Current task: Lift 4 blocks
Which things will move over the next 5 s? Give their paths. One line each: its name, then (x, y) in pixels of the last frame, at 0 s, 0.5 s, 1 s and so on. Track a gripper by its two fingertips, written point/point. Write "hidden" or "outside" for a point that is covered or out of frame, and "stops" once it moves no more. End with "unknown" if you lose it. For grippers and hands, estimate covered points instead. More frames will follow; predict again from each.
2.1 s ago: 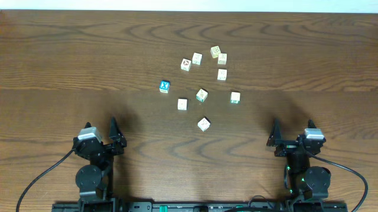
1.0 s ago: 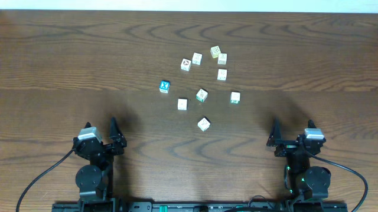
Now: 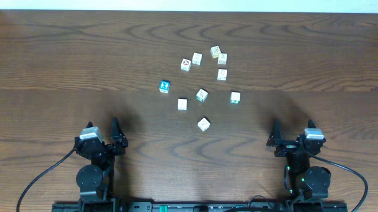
robot's right gripper: (276, 120)/(308, 121) (276, 120)/(308, 121) (278, 119)/(310, 121) (263, 127)/(293, 123) (264, 123)/(296, 118) (254, 110)/(281, 108) (242, 98)/(265, 100) (230, 94)/(255, 96) (229, 90)/(253, 94) (225, 96)/(245, 99) (228, 96)/(241, 97)

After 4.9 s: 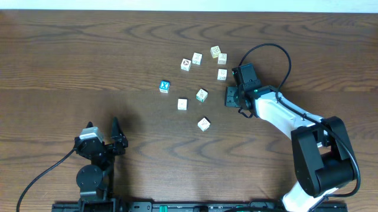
robot's right gripper: (228, 96)/(241, 97) (229, 96)/(239, 96) (232, 96)/(237, 96) (235, 100)/(241, 100) (247, 113)/(253, 113) (231, 128)/(238, 128) (227, 136)/(233, 136) (222, 135)/(237, 136) (211, 129)/(233, 124) (205, 127)/(226, 114) (196, 131)/(213, 119)

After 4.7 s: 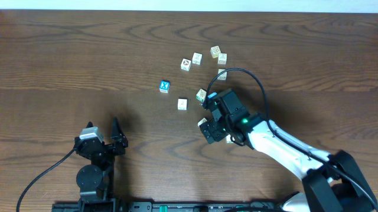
robot's right gripper: (202, 130)/(221, 118) (194, 134)/(209, 122) (201, 128)/(210, 122) (202, 125)/(211, 120) (201, 124)/(211, 119) (202, 123)/(210, 118) (204, 122)/(209, 119) (205, 123)/(210, 119) (208, 109)/(213, 106) (242, 100)/(249, 98) (288, 108)/(296, 108)

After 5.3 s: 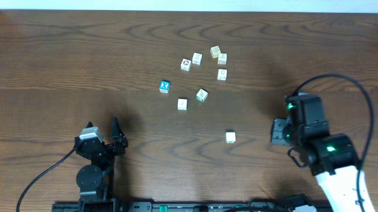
white picture block: hidden (255, 136) (240, 138) (238, 137) hidden hidden hidden hidden hidden hidden hidden
robot's right gripper: (277, 126)/(284, 127) (254, 135)/(261, 136) (236, 137)/(241, 137) (234, 134)/(241, 134) (233, 134)/(242, 134) (234, 135)/(243, 135) (233, 134)/(243, 135) (234, 135)/(245, 135) (235, 137)/(247, 138) (234, 134)/(246, 134) (232, 125)/(246, 125)

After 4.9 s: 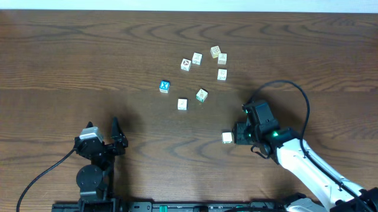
robot's right gripper: (233, 130)/(245, 130) (222, 113)/(243, 107) (201, 99)/(218, 88) (200, 103)/(214, 91) (199, 98)/(212, 86) (197, 99)/(208, 88) (194, 101)/(201, 93) (197, 97)/(203, 91) (200, 92)/(205, 88) (222, 102)/(229, 100) (276, 137)/(286, 135)

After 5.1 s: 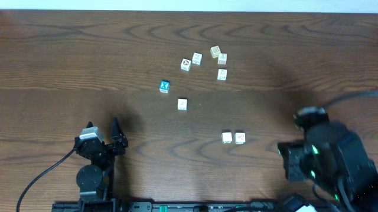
robot's right gripper: (282, 147)/(292, 146) (239, 136)/(246, 136) (210, 138)/(217, 137) (210, 142)/(217, 140) (207, 135)/(221, 132) (197, 125)/(211, 119) (216, 120)/(223, 118) (225, 116)/(229, 115) (227, 123)/(227, 123) (228, 128)/(228, 128) (222, 128)/(222, 128)

